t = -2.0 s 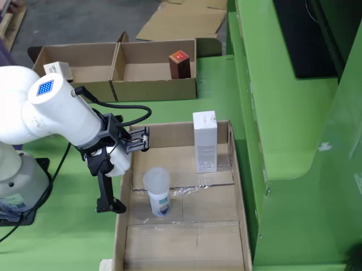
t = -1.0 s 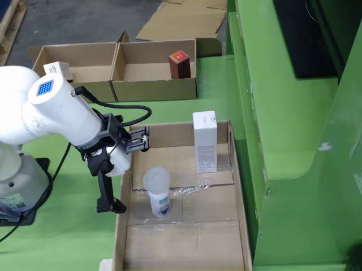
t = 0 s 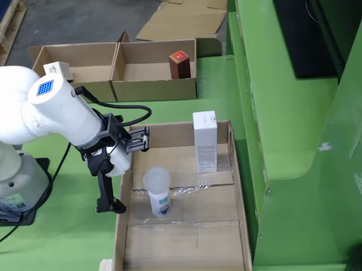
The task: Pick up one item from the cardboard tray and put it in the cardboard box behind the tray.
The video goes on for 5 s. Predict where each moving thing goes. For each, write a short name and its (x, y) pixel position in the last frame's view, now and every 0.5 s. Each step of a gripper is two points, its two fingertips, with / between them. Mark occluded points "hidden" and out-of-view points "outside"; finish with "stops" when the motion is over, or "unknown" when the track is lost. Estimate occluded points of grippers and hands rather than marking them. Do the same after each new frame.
robot's right gripper: (129, 160)/(123, 211) (129, 160)/(123, 211) (129, 160)/(123, 211) (129, 160)/(123, 211) (130, 160)/(123, 211) (139, 154)/(134, 202) (144, 149)/(140, 194) (151, 145)/(149, 189) (158, 132)/(156, 178) stops

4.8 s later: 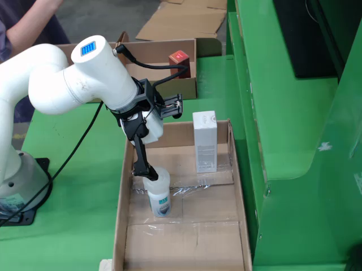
robot's right gripper: (158, 132)/(156, 178) (158, 132)/(156, 178) (158, 132)/(157, 178) (158, 145)/(154, 193) (158, 147)/(153, 197) (158, 147)/(153, 197) (160, 152)/(155, 202) (158, 159)/(153, 208) (158, 159)/(153, 208) (158, 159)/(153, 208) (159, 163)/(155, 207)

